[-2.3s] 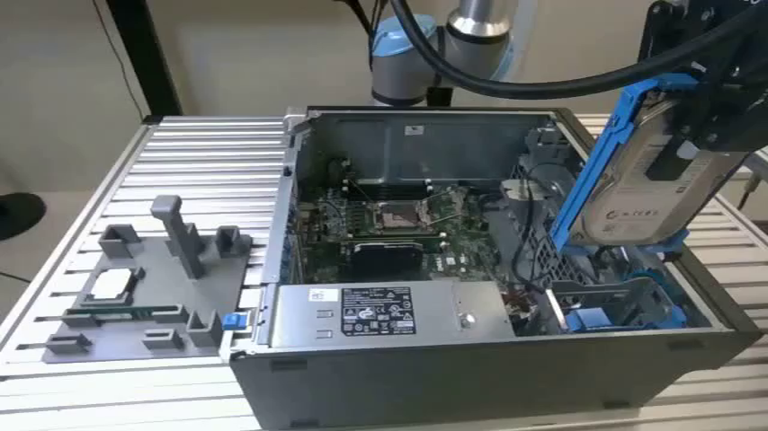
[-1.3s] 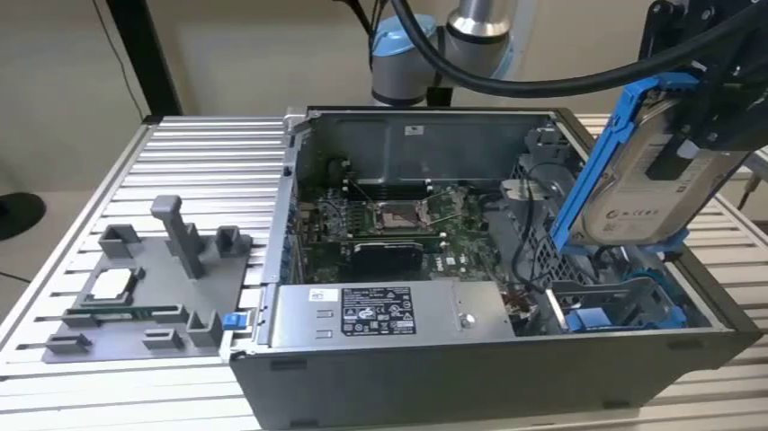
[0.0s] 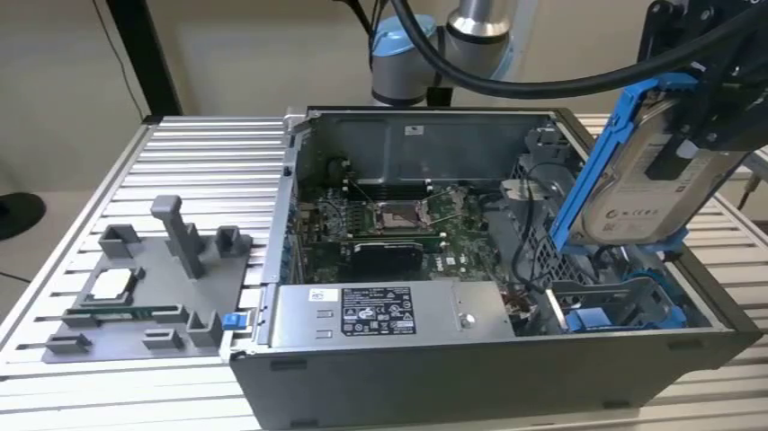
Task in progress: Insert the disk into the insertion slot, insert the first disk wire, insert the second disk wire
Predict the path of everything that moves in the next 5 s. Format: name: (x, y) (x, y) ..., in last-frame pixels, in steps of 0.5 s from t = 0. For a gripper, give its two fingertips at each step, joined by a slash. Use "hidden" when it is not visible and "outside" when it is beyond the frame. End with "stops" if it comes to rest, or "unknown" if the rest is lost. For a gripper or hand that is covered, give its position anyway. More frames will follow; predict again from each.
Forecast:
hard disk in blue caddy: (653, 170) (657, 172) (660, 178) (661, 188) (661, 200) (660, 212) (658, 223) (656, 233) (653, 238) (650, 243) (647, 246)
gripper: (651, 166)/(651, 166) (654, 169)/(654, 169) (659, 175)/(659, 175) (660, 187)/(660, 187) (662, 199)/(662, 199) (666, 211)/(666, 211) (663, 220)/(663, 220) (660, 228)/(660, 228) (655, 234)/(655, 234) (651, 238)/(651, 238) (647, 238)/(647, 238)

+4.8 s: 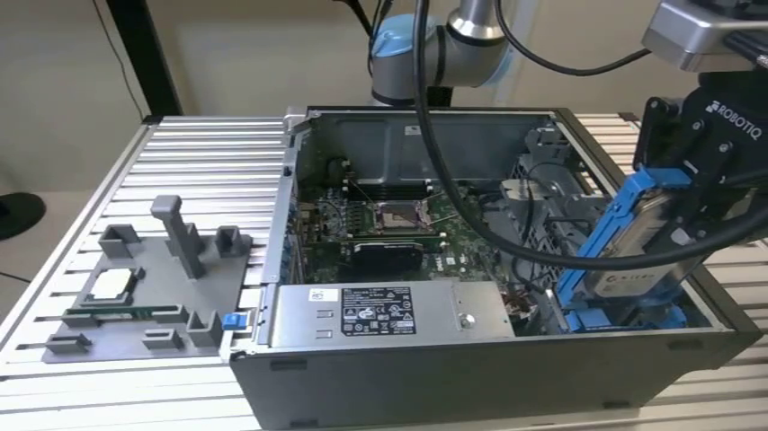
hard disk in blue caddy: (648, 245) (646, 247) (644, 249) (641, 250) (639, 252) (636, 256) (633, 259) (630, 262) (628, 266) (613, 289) (599, 312)
gripper: (649, 239)/(649, 239) (644, 237)/(644, 237) (646, 238)/(646, 238) (646, 241)/(646, 241) (643, 244)/(643, 244) (639, 249)/(639, 249) (634, 255)/(634, 255) (633, 255)/(633, 255) (630, 246)/(641, 262) (616, 212)/(671, 286) (616, 212)/(671, 286)

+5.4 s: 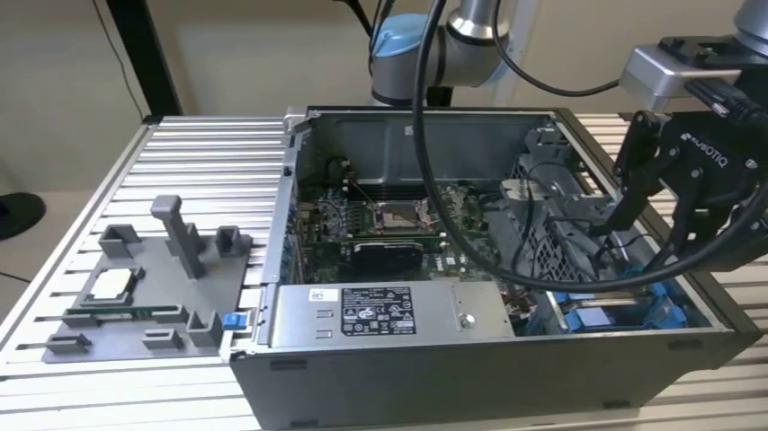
gripper: (616, 209)/(671, 283) (609, 201)/(662, 272) (597, 189)/(646, 254) (596, 190)/(646, 251) (594, 189)/(643, 250) (589, 190)/(636, 250) (589, 190)/(636, 250) (606, 228)/(606, 228) stops

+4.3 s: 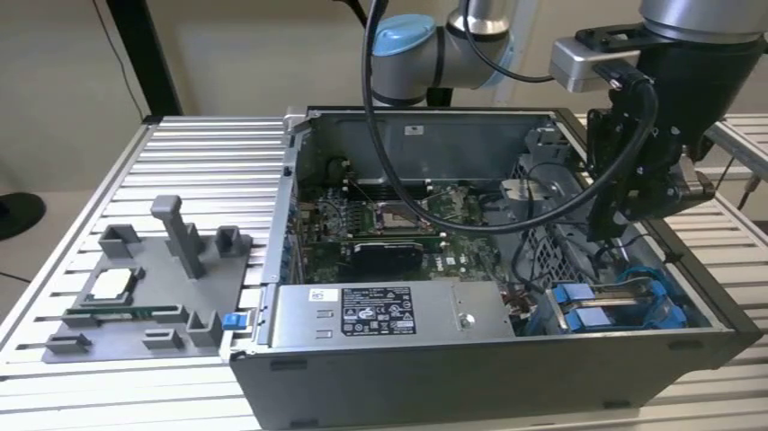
gripper: (606, 228)/(606, 228) (606, 228)/(606, 228) (605, 229)/(605, 229) (603, 232)/(603, 232) (603, 231)/(603, 231) (586, 194)/(633, 254) stops

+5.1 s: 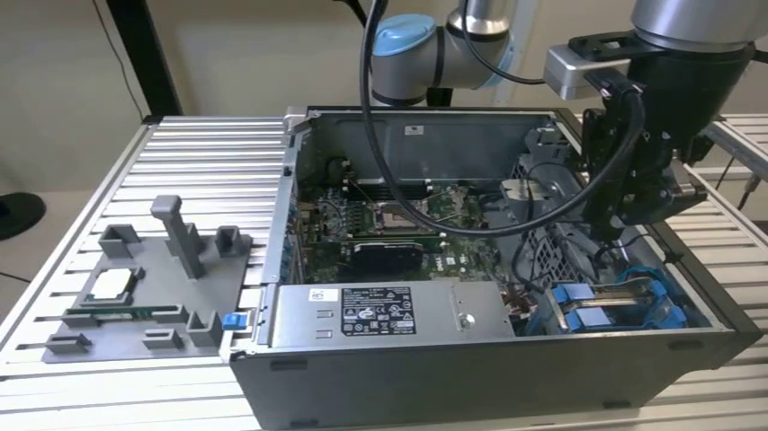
black disk wire: (559, 221) (559, 221) (559, 221) (559, 221) (559, 221) (559, 221) (559, 221) (560, 221) (564, 220) (568, 219) (575, 219)
gripper: (585, 190)/(630, 250) (586, 188)/(632, 248) (586, 188)/(632, 247) (586, 189)/(631, 248) (586, 189)/(631, 248) (602, 226)/(602, 226) (602, 226)/(602, 226) (602, 226)/(602, 226) (604, 226)/(604, 226) (614, 231)/(614, 231) (623, 240)/(623, 240)

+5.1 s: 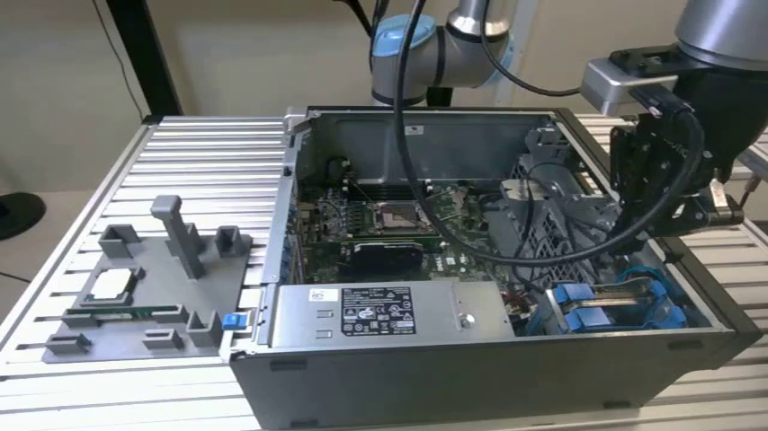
black disk wire: (576, 219) (582, 219) (586, 219) (588, 219) (588, 219) (591, 219) (593, 218) stops
gripper: (625, 242)/(625, 242) (634, 249)/(634, 249) (639, 254)/(639, 254) (640, 256)/(640, 256) (640, 256)/(640, 256) (642, 257)/(642, 257) (644, 258)/(644, 258) (645, 259)/(645, 259) (644, 264)/(644, 264) stops

